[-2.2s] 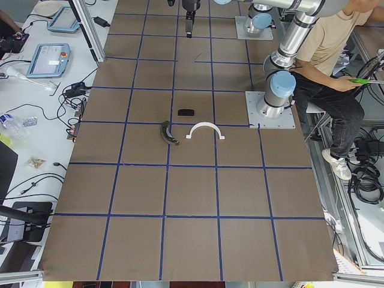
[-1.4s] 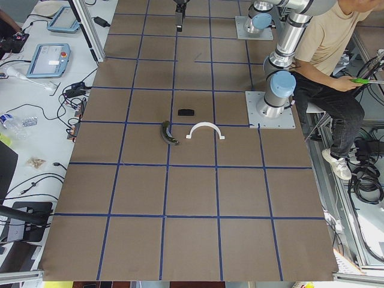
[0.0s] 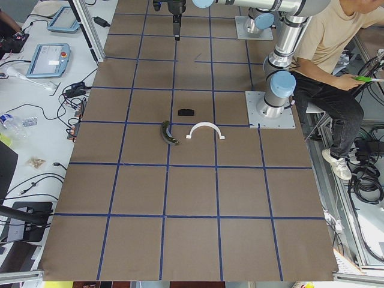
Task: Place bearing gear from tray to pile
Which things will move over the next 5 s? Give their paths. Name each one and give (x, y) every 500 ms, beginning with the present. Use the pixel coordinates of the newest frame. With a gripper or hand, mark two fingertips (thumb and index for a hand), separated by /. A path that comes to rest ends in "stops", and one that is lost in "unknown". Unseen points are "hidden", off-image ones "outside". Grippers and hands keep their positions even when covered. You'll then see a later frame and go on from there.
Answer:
hand on the right: (358, 76)/(364, 82) (363, 77)/(368, 83) (368, 77)/(372, 84) (372, 77)/(375, 84) outside outside outside outside outside outside outside

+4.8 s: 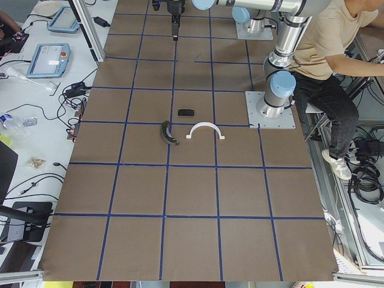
small black bearing gear: hidden hidden hidden hidden hidden (168, 28) (172, 42) (177, 56) (181, 69) stops
robot's right gripper: outside outside outside outside (166, 0)/outside (168, 25)/(167, 23) (174, 50)/(175, 47) (183, 66)/(183, 64) (179, 64)/(180, 59) (174, 35)/(174, 26) (173, 7)/(173, 0)

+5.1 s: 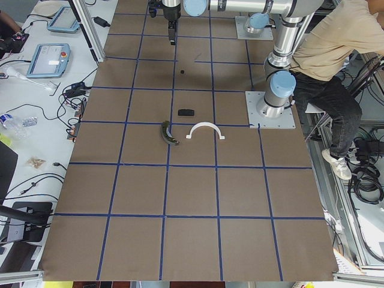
small black bearing gear: (182, 72) (182, 72) (182, 72) (182, 72) (182, 72) (182, 72) (182, 72) (180, 71) (178, 69) (175, 83) (173, 100)
robot's left gripper: (174, 46)/(175, 34) (175, 58)/(177, 46) (181, 68)/(182, 57) (184, 73)/(185, 62) (184, 75)/(185, 65) (183, 75)/(184, 66) (182, 75)/(184, 67) (183, 73)/(183, 70) (177, 71)/(177, 68) (174, 81)/(175, 78) (176, 105)/(177, 102)
robot's right gripper: (174, 5)/outside outside outside outside outside outside outside outside outside outside outside

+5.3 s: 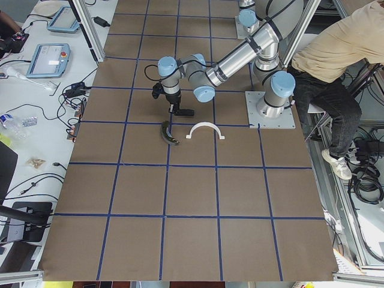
small black bearing gear: (171, 112) (174, 115) (177, 119) stops
small black bearing gear: hidden hidden (170, 20) hidden hidden hidden hidden (182, 67) stops
robot's left gripper: (178, 117)/(179, 113) (179, 120)/(180, 117) (176, 122)/(179, 112) (170, 111)/(174, 98) (169, 100)/(172, 88) (172, 86)/(173, 74) (177, 68)/(178, 58) (181, 66)/(183, 57) (183, 69)/(184, 60) (183, 69)/(184, 62) (183, 69)/(184, 64)
robot's right gripper: outside (169, 8)/(169, 6) (174, 36)/(174, 34) (179, 58)/(180, 56) (179, 61)/(181, 55) (173, 31)/(173, 22) outside outside outside outside outside

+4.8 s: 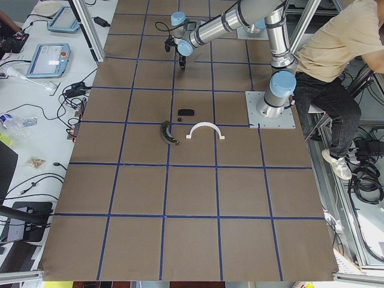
small black bearing gear: (182, 67) (181, 66) (180, 65) (174, 70) (181, 98) (185, 118) (187, 120) stops
robot's left gripper: (184, 69)/(184, 63) (183, 67)/(183, 64) (179, 66)/(179, 63) (173, 80)/(174, 78) (180, 104)/(181, 101) (187, 122)/(189, 118) (187, 123)/(189, 116) (181, 103)/(185, 89) (185, 56)/(187, 43) (189, 43)/(190, 31) (186, 42)/(187, 30)

